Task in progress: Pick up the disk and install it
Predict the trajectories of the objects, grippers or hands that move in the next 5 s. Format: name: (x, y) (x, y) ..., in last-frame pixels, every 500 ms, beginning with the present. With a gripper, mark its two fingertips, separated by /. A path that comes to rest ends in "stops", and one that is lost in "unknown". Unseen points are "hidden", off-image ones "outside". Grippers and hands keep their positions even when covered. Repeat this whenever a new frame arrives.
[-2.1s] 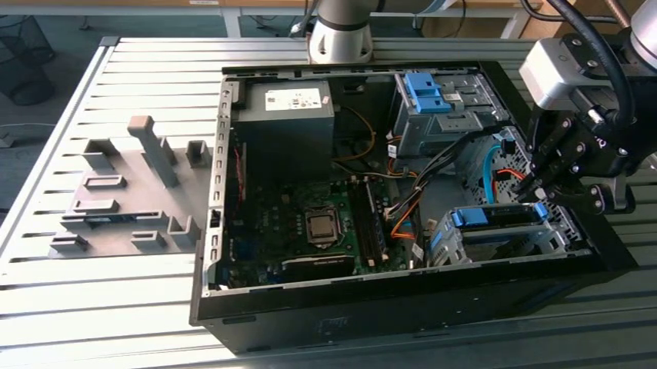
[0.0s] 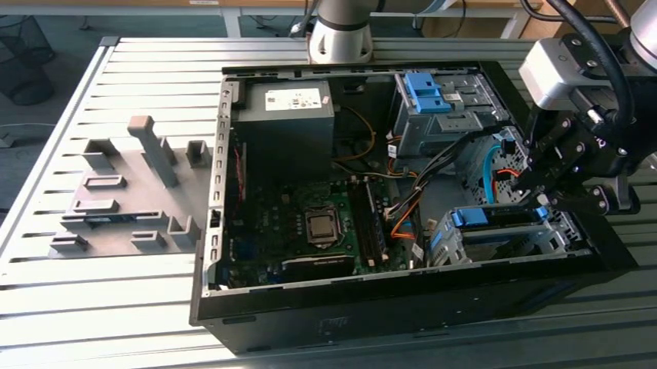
gripper: (526, 185)/(533, 202) (526, 185)/(533, 202) (527, 185)/(535, 201) (526, 183)/(534, 200) (521, 176)/(529, 192) (515, 167)/(523, 182) (512, 162)/(519, 177) stops

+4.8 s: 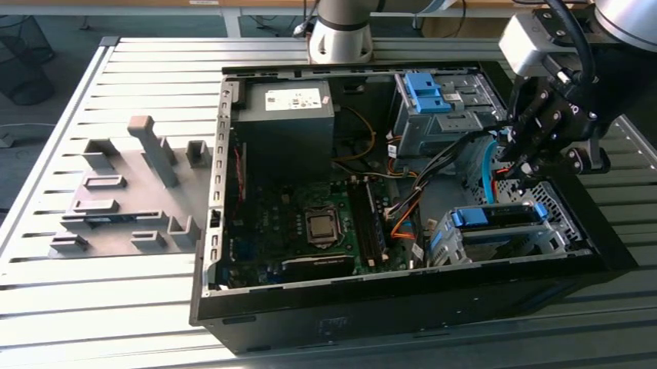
gripper: (510, 159)/(518, 174) (511, 159)/(518, 173) (518, 159)/(525, 173) (520, 162)/(528, 177) (522, 164)/(529, 179) (524, 166)/(531, 181) (524, 167)/(532, 182) (524, 172)/(532, 187) (522, 175)/(530, 189) (525, 180)/(527, 185) (525, 186)/(527, 191)

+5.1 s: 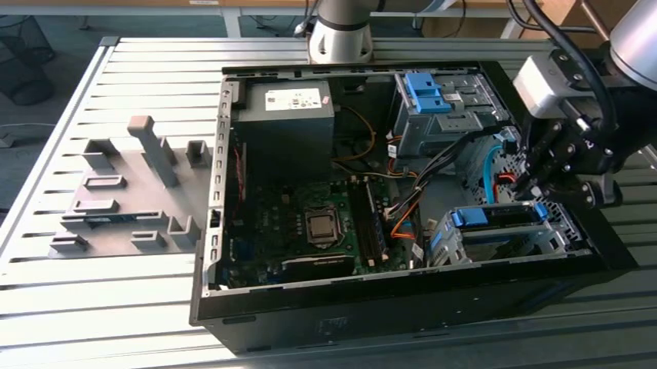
gripper: (525, 188)/(527, 193) (520, 192)/(522, 196) (518, 193)/(520, 197) (518, 196)/(520, 201) stops

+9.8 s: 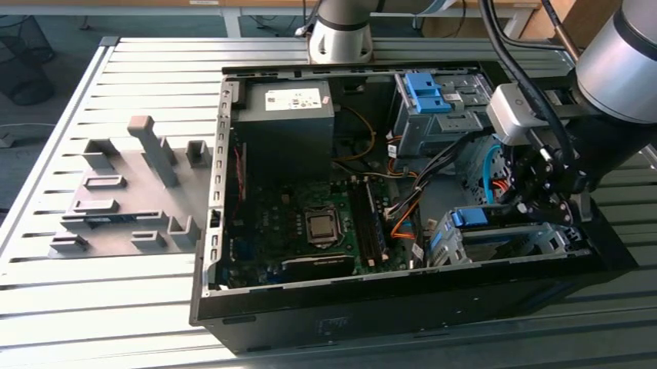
gripper: (513, 202)/(516, 207) (513, 199)/(518, 209) (516, 195)/(521, 205) (517, 194)/(522, 203) (520, 198)/(520, 199) (520, 198)/(520, 198) (520, 198)/(520, 198) (520, 198)/(520, 198) (521, 193)/(521, 193) (518, 188)/(518, 189) (515, 184)/(515, 185)

